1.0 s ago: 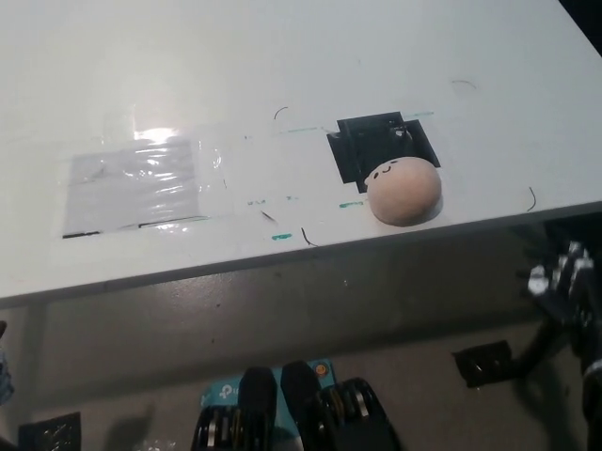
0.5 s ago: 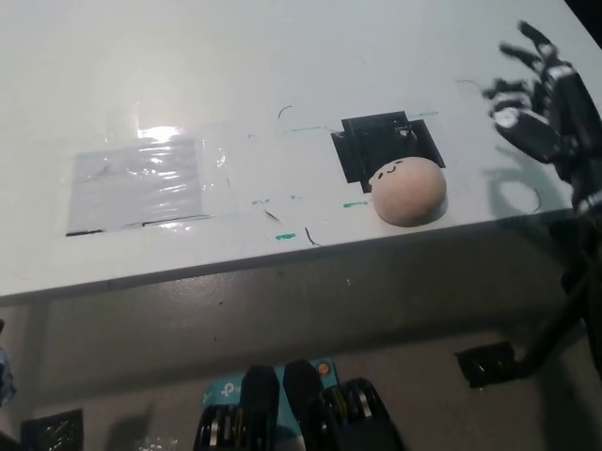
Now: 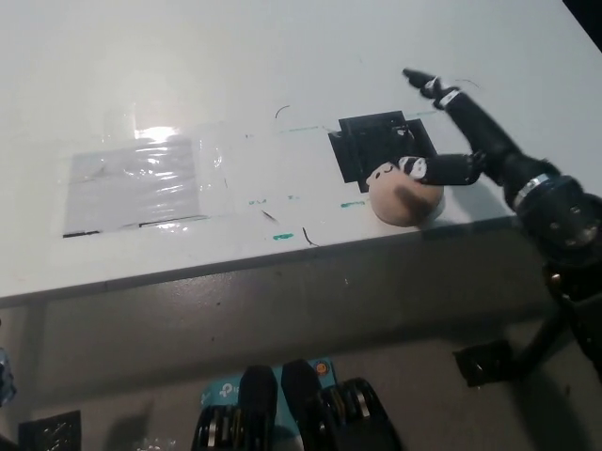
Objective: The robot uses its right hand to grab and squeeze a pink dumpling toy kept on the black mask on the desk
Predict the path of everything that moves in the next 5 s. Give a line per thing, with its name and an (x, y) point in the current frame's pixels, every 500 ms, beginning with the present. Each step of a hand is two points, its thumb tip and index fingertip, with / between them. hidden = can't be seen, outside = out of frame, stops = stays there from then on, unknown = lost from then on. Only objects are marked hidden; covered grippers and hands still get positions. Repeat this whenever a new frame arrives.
pink dumpling plush toy: (404, 192) (404, 192) (394, 189) (378, 195) (411, 135) (448, 56) (436, 73) (425, 161) (421, 175) (414, 174) (414, 174)
right robot hand: (399, 164)/(404, 71) (386, 198)/(395, 130) (369, 193)/(387, 139) (354, 181)/(379, 159) (386, 117)/(411, 96) (424, 29)/(451, 12) (411, 49)/(438, 31) (398, 144)/(417, 125) (388, 165)/(409, 135) (370, 179)/(394, 117) (400, 174)/(420, 106)
left robot hand: (0, 321)/(2, 355) (1, 321)/(2, 355) (0, 324)/(2, 351) (2, 341)/(5, 366) stops

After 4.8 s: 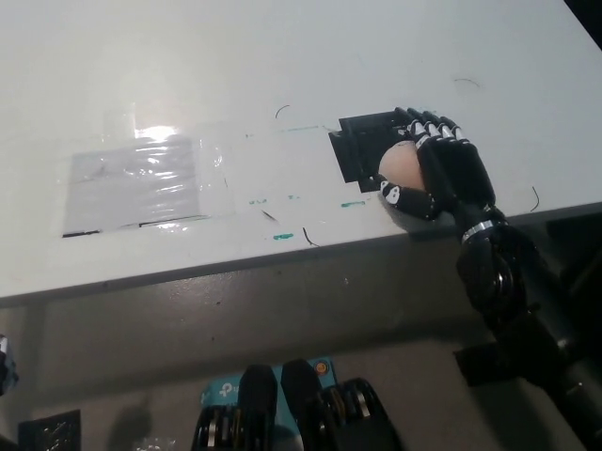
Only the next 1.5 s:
right robot hand: (375, 176)/(395, 109) (438, 172)/(458, 102) (484, 229)/(499, 190) (520, 275)/(531, 260)
left robot hand: (2, 336)/(6, 365) (2, 339)/(5, 366) (3, 344)/(8, 372) (5, 348)/(10, 376)

